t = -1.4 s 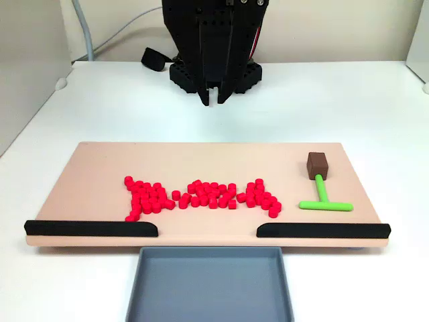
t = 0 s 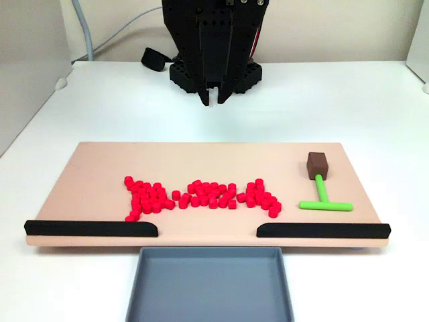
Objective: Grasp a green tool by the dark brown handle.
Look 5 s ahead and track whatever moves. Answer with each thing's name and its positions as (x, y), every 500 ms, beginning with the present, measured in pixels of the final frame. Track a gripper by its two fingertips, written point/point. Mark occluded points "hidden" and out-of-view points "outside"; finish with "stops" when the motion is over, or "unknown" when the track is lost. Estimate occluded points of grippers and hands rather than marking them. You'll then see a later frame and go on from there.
gripper: (210, 104)/(210, 104) (208, 104)/(208, 104) (209, 109)/(209, 109) (275, 127)/(275, 127) (305, 135)/(305, 135) (313, 141)/(313, 141) (302, 147)/(332, 148) (300, 160)/(332, 161) (301, 165)/(333, 166) (301, 168)/(331, 169) (301, 169)/(327, 170)

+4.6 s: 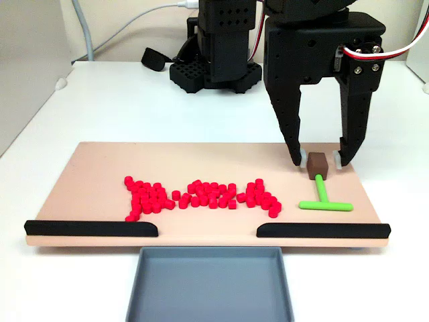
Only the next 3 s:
green T-shaped tool with brown handle: (322, 183) (320, 183) (318, 184) (312, 173) (272, 125) (207, 107) (188, 108)
gripper: (301, 167)/(330, 168) (301, 169)/(327, 170) (301, 168)/(312, 168) (301, 166)/(312, 166) (257, 107)/(268, 107) (197, 98)/(209, 98) (177, 98)/(189, 99)

